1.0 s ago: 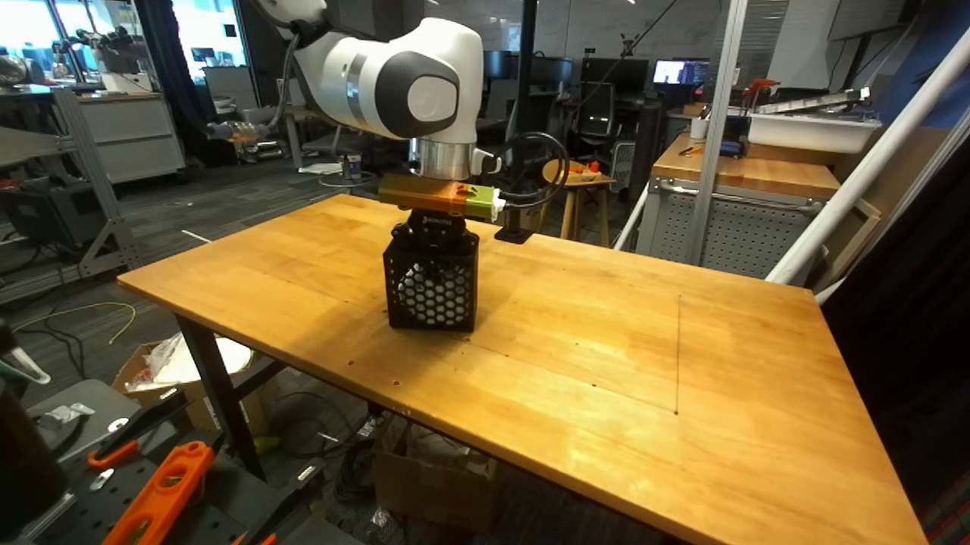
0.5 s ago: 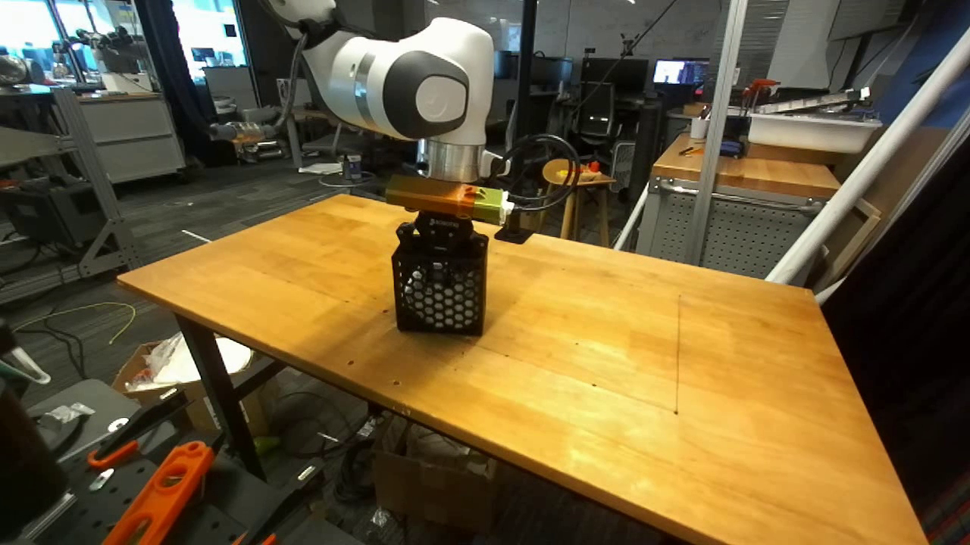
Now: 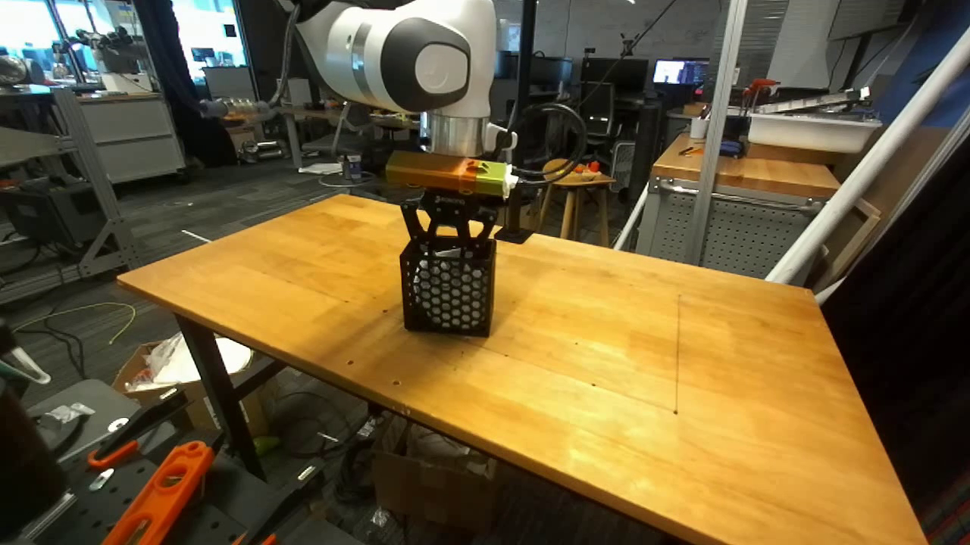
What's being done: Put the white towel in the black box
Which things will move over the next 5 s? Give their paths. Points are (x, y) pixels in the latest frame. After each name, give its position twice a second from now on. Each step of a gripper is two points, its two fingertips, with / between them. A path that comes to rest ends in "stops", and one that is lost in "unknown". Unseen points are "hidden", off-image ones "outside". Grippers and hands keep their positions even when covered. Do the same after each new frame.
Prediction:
gripper: (463, 272)/(432, 268) (438, 241)/(437, 241) (422, 234)/(421, 234) (424, 248)/(424, 248) (440, 244)/(439, 244) (445, 250)/(444, 250) (458, 261)/(457, 261) (455, 282)/(454, 282) (450, 287)/(449, 287) (451, 287)/(451, 286) (463, 269)/(463, 269)

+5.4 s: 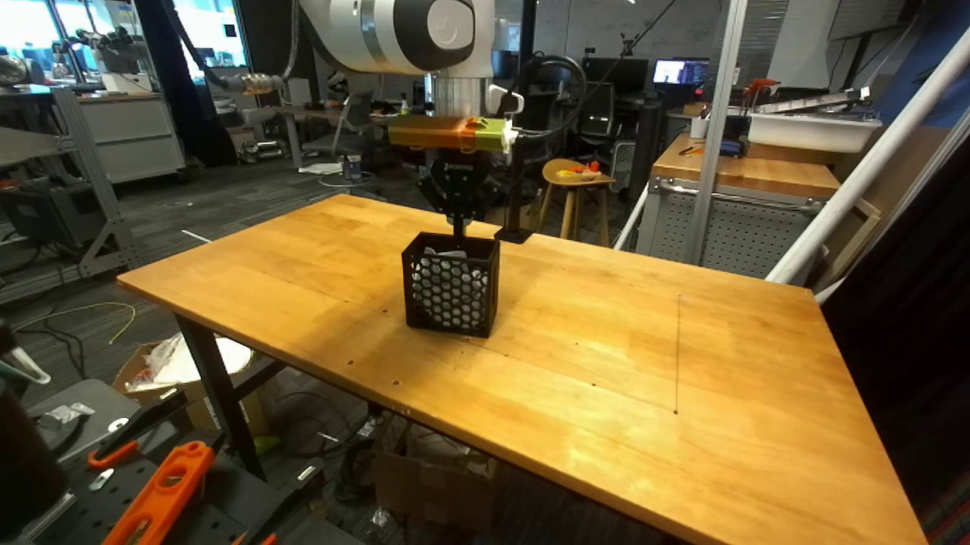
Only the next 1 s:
gripper: (461, 240)/(461, 240) (450, 208)/(449, 208) (443, 193)/(438, 193)

